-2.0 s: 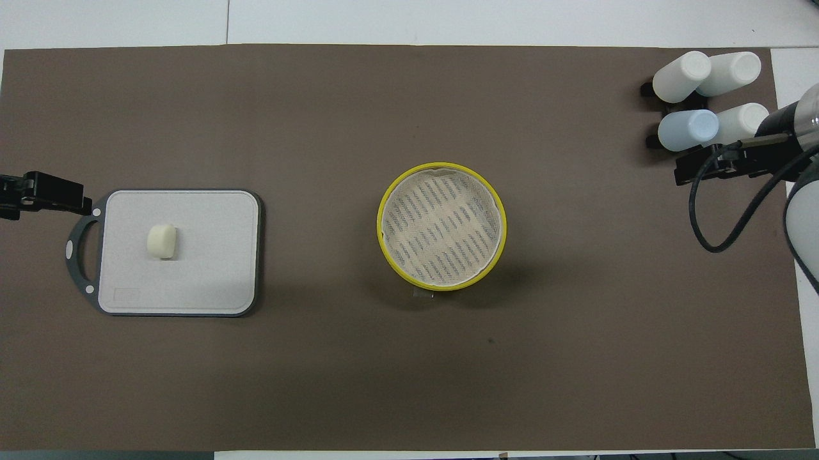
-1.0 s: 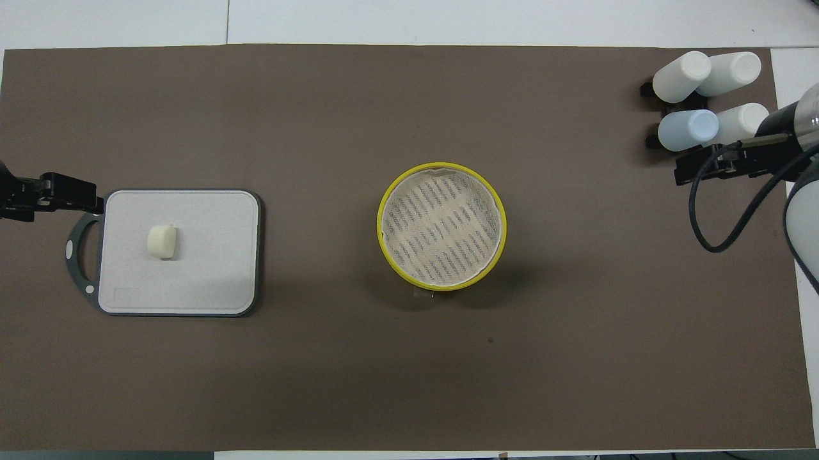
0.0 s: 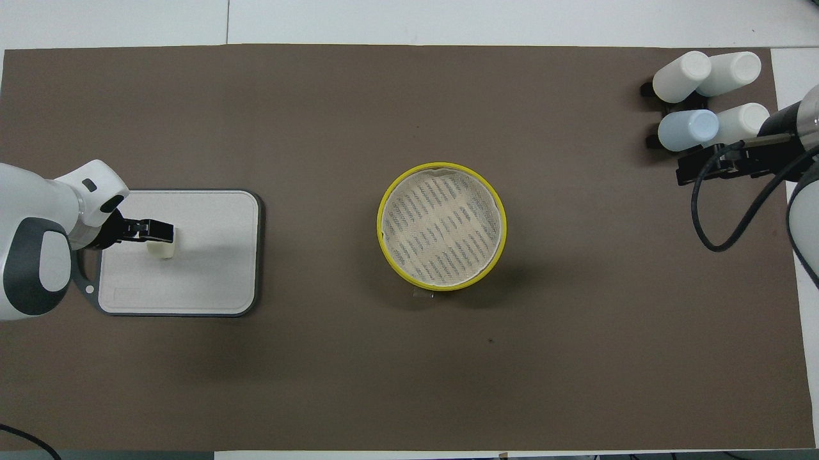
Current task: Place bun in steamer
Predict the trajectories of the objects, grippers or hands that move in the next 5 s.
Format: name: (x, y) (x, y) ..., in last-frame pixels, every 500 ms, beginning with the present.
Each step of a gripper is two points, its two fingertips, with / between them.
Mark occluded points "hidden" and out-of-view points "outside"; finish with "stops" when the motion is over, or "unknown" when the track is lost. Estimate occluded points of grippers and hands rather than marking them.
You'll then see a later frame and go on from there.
white bun: (161, 241) (161, 241) (161, 241) (159, 240) (148, 233) (141, 230) (138, 229) (146, 228) (177, 222) (296, 217) (420, 218)
yellow-rimmed translucent steamer lid: (442, 226) (442, 226) (442, 226) (442, 226) (442, 226) (442, 226) (440, 226) (447, 223) (507, 197) (656, 129) (677, 142)
robot's left gripper: (166, 235)/(118, 235) (175, 240)/(129, 240) (177, 239)/(133, 239) (167, 240)/(151, 240) (155, 224)/(140, 225) (148, 220)/(132, 225) (147, 221)/(131, 226) (150, 221)/(133, 226) (184, 211)/(167, 218) (298, 204)/(281, 214) (421, 210)/(407, 218)
robot's right gripper: (752, 171)/(684, 178) (723, 172)/(656, 175) (538, 189)/(478, 187) (432, 227)/(377, 219) (384, 231)/(335, 225) (392, 231)/(344, 229) (394, 237)/(350, 235) (382, 233)/(375, 233) (439, 196)/(434, 196) (598, 136)/(593, 137) (619, 151)/(614, 152)

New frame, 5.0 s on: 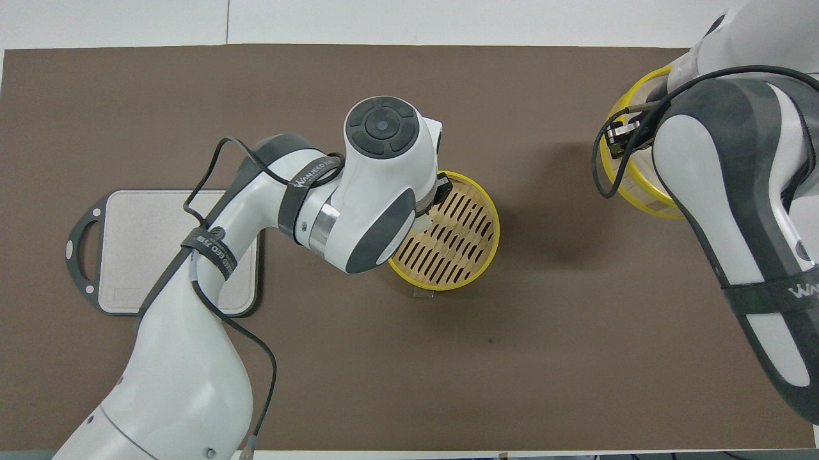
white bun: (420, 218) hidden hidden (443, 244) (443, 244) (443, 244) hidden hidden hidden hidden hidden
yellow-rimmed translucent steamer lid: (677, 142) (672, 154) (658, 163) (641, 173) (626, 184) hidden (505, 218) (467, 213) (450, 209) (446, 212) (442, 215)
robot's left gripper: (420, 210)/(406, 218) (444, 224)/(430, 231) (452, 239)/(436, 247) (458, 232)/(418, 256) (337, 176)/(290, 212) (135, 167)/(71, 197) (69, 194)/outside (58, 220)/outside (62, 221)/outside (58, 207)/outside (83, 204)/(11, 209)
robot's right gripper: (620, 151)/(614, 152) (612, 165)/(607, 166) (602, 170)/(597, 171) (580, 175)/(574, 175) (575, 176)/(569, 176) (495, 190)/(489, 189) (435, 203)/(429, 202) (398, 198)/(393, 197) (388, 194)/(384, 193) (381, 203)/(376, 202) (379, 202)/(374, 201)

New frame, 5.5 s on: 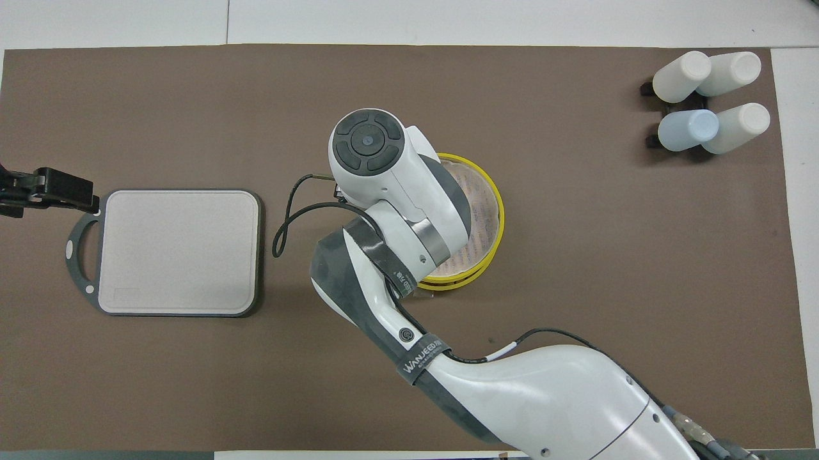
robot's right gripper: (381, 206)/(376, 205) (376, 211)/(371, 210) (379, 213)/(374, 212) (393, 211)/(389, 210) (389, 214)/(385, 213) (387, 215)/(382, 214) (384, 216)/(379, 215) (399, 217)/(371, 211) (542, 170)/(481, 174) (733, 167)/(665, 170) (793, 192)/(728, 189)

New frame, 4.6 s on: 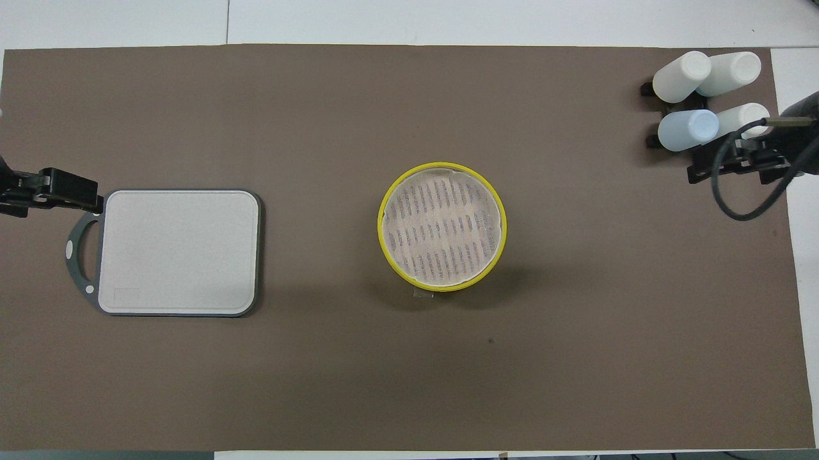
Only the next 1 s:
robot's right gripper: (758, 175)/(690, 175) (796, 188)/(732, 186) (809, 186)/(744, 185)

